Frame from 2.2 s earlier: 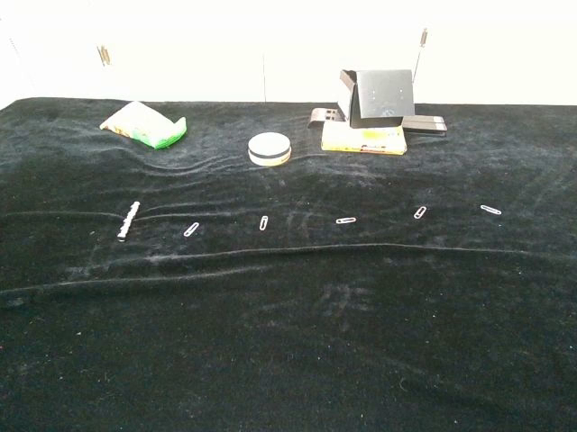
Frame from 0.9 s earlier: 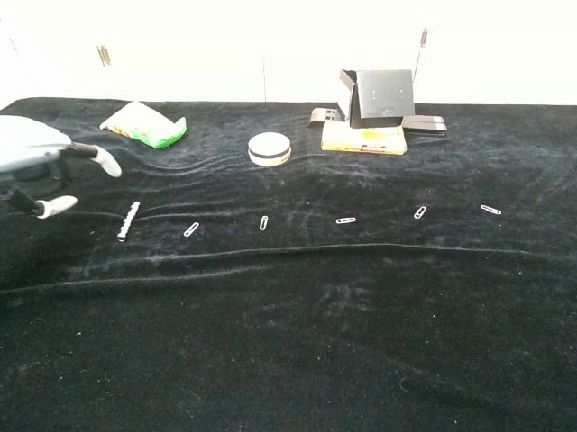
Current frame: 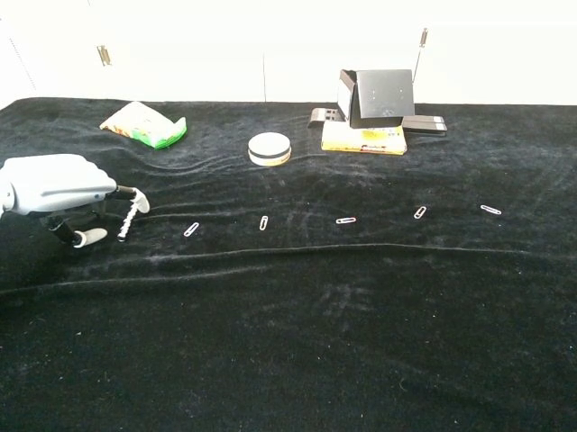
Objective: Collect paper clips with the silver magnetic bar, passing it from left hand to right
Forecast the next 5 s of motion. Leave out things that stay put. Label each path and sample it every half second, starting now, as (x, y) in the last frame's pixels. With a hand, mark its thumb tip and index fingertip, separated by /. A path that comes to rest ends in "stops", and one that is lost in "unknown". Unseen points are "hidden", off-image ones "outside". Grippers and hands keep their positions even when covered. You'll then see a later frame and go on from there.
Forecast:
silver magnetic bar: (129, 221) (121, 221) (106, 225) (98, 229) (98, 229) (98, 229) (98, 229) (96, 229) (87, 228) (82, 213) (103, 195)
left robot hand: (105, 232)/(145, 212) (87, 234)/(128, 214) (62, 237)/(101, 219) (61, 245)/(96, 217) (76, 249)/(98, 217) (84, 242)/(96, 222) (89, 236)/(96, 226) (89, 235)/(94, 228) (81, 234)/(86, 227) (77, 221)/(83, 213) (99, 203)/(102, 196)

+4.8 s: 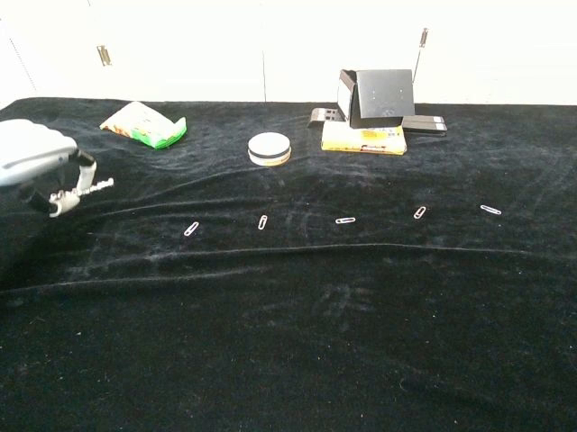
silver magnetic bar: (82, 190) (134, 203) (167, 218) (175, 225) (197, 228) (259, 246) (305, 261) (312, 264) (308, 271) stops
paper clip: (191, 229) (191, 229) (191, 229) (188, 228) (210, 232) (270, 251) (317, 265) (325, 269) (324, 276) stops
left robot hand: (78, 198)/(82, 191) (131, 212)/(133, 203) (162, 226)/(165, 218) (170, 233)/(173, 225) (192, 237)/(194, 227) (252, 256)/(256, 245) (298, 269)/(302, 259) (298, 274)/(329, 236) (215, 243)/(275, 154) (109, 185)/(151, 84) outside

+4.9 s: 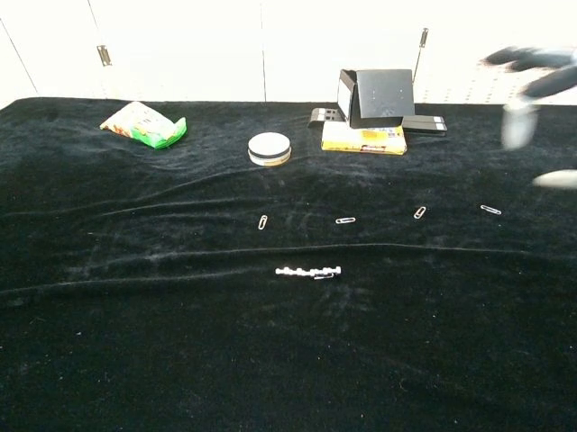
silver magnetic bar: (308, 271) (308, 271) (308, 271) (308, 271) (308, 271) (309, 269) (319, 251) (343, 208) (399, 184) (415, 190) (401, 198)
paper clip: (324, 276) (324, 276) (324, 276) (324, 276) (324, 276) hidden hidden (357, 211) (413, 189) (426, 193) (412, 202)
right robot hand: (535, 182)/(513, 148) (386, 243)/(367, 217) (318, 263)/(307, 239) (312, 276)/(303, 254) (308, 282)/(303, 265) (308, 280)/(306, 268) (317, 260)/(318, 249) (341, 219)/(343, 207) (397, 194)/(400, 184) (412, 199)/(416, 189) (399, 207)/(402, 197)

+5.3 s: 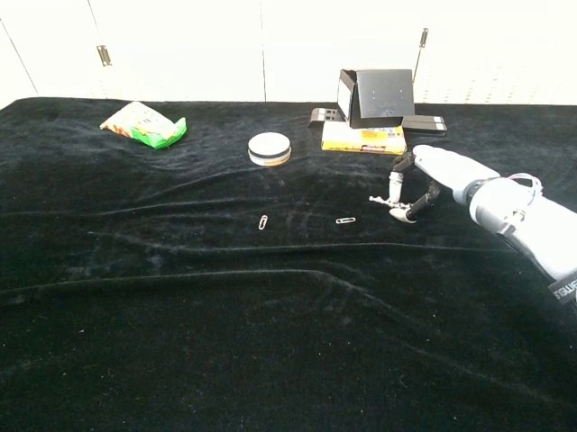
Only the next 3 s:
silver magnetic bar: (393, 203) (437, 175) (485, 186) (475, 197) (478, 201) (525, 212) (563, 267)
paper clip: (404, 207) (450, 178) (497, 190) (486, 200) (491, 205) (541, 216) hidden
paper clip: (408, 208) (453, 178) (501, 191) (490, 201) (494, 205) (545, 216) hidden
paper clip: hidden (490, 210) (490, 210) hidden (493, 206) (544, 216) hidden
right robot hand: (390, 212)/(393, 203) (433, 184)/(437, 175) (482, 194)/(485, 185) (472, 205)/(475, 196) (473, 209)/(477, 200) (515, 220)/(519, 211) (556, 276)/(559, 264)

